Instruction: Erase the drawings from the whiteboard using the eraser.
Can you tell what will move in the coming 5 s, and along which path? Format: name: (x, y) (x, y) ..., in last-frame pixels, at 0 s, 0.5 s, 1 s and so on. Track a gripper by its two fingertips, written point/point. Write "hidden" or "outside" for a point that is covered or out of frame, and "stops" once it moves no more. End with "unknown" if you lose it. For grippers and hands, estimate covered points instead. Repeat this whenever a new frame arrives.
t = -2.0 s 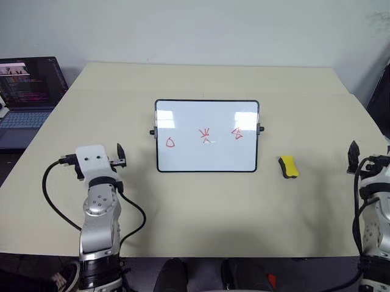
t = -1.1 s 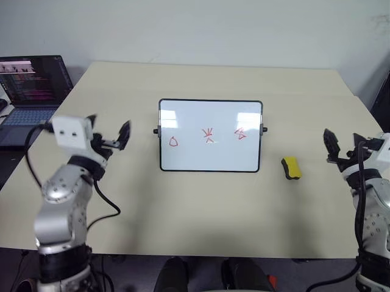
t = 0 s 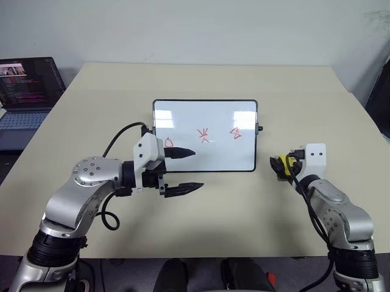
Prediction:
yellow and black eraser: (288, 167) (288, 167) (288, 167) (288, 167) (288, 167) (288, 167) (288, 167) (271, 158) (200, 143) (177, 139) (176, 143)
left gripper: (196, 153)/(204, 184) (191, 158)/(201, 187) (190, 159)/(200, 189) (188, 159)/(199, 189) (190, 157)/(199, 187) (191, 154)/(202, 183) (191, 155)/(201, 184) (161, 153)/(178, 175) (121, 160)/(143, 176) (129, 158)/(148, 177) (134, 157)/(151, 177)
right gripper: (271, 157)/(297, 154) (274, 159)/(297, 156) (275, 157)/(297, 155) (275, 154)/(297, 153) (272, 159)/(299, 161) (272, 156)/(296, 158) (279, 159)/(293, 159) (256, 153)/(270, 147) (188, 145)/(198, 132) (168, 142)/(174, 129) (168, 147)/(172, 135)

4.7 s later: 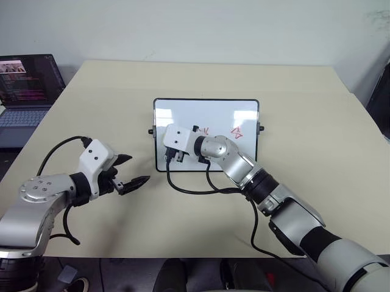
yellow and black eraser: (174, 140) (177, 145) (180, 151) (182, 147) (179, 136) (177, 131) (174, 134) (171, 143) (192, 144) (222, 155) (207, 136)
left gripper: (133, 157)/(151, 176) (135, 157)/(152, 177) (137, 158)/(154, 178) (139, 158)/(155, 179) (140, 158)/(156, 178) (141, 158)/(156, 178) (142, 158)/(158, 178) (143, 158)/(159, 178) (154, 148)/(169, 170) (157, 142)/(173, 163) (161, 138)/(177, 159)
right gripper: (166, 143)/(171, 131) (169, 149)/(172, 137) (172, 156)/(174, 143) (173, 152)/(175, 140) (169, 141)/(172, 129) (167, 135)/(170, 124) (165, 139)/(167, 127) (161, 148)/(163, 137) (182, 146)/(189, 133) (211, 155)/(221, 145) (197, 135)/(206, 125)

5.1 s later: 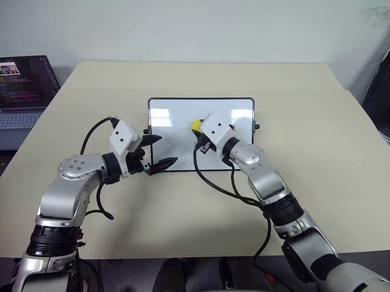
yellow and black eraser: (201, 130) (198, 133) (199, 132) (206, 128) (204, 136) (207, 132) (210, 129) (209, 131) (209, 135) (212, 130) (214, 131)
right gripper: (192, 130)/(201, 120) (189, 133)/(198, 123) (190, 132)/(198, 122) (198, 130)/(205, 119) (196, 138)/(203, 126) (199, 134)/(206, 122) (203, 131)/(209, 119) (202, 133)/(208, 122) (202, 137)/(208, 125) (205, 133)/(211, 121) (206, 134)/(212, 122)

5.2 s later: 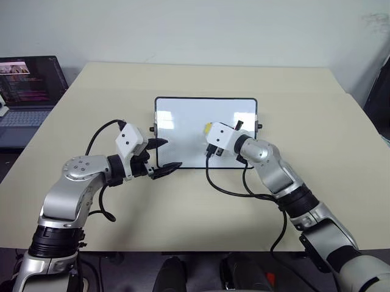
yellow and black eraser: (214, 131) (219, 137) (223, 143) (233, 159) (238, 137) (238, 130) (238, 133) (238, 137) (241, 132) (238, 127) (236, 122)
left gripper: (168, 141)/(183, 162) (170, 141)/(184, 162) (171, 140)/(185, 162) (175, 139)/(190, 161) (181, 140)/(193, 163) stops
right gripper: (207, 134)/(212, 123) (210, 139)/(217, 128) (213, 144)/(222, 133) (221, 159)/(232, 149) (228, 136)/(240, 128) (229, 128)/(241, 120) (229, 132)/(240, 124) (229, 135)/(240, 127) (232, 130)/(243, 122) (229, 125)/(240, 117) (228, 121)/(239, 113)

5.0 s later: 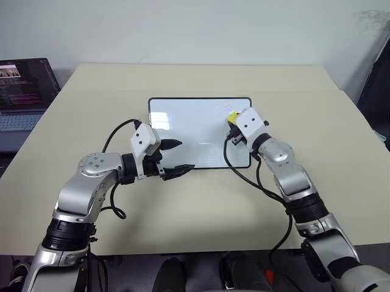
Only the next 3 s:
yellow and black eraser: (236, 122) (234, 143) (256, 158) (291, 164) (294, 163) (297, 163) (298, 164)
left gripper: (182, 142)/(195, 165) (183, 142)/(196, 165) (200, 142)/(211, 168) (244, 140)/(249, 170) (240, 145)/(245, 175) (210, 149)/(222, 173) (158, 150)/(184, 158)
right gripper: (228, 121)/(239, 113) (224, 142)/(235, 133) (244, 156)/(257, 149) (280, 162)/(294, 158) (278, 149)/(300, 146) (268, 147)/(294, 142) (258, 170)/(283, 162)

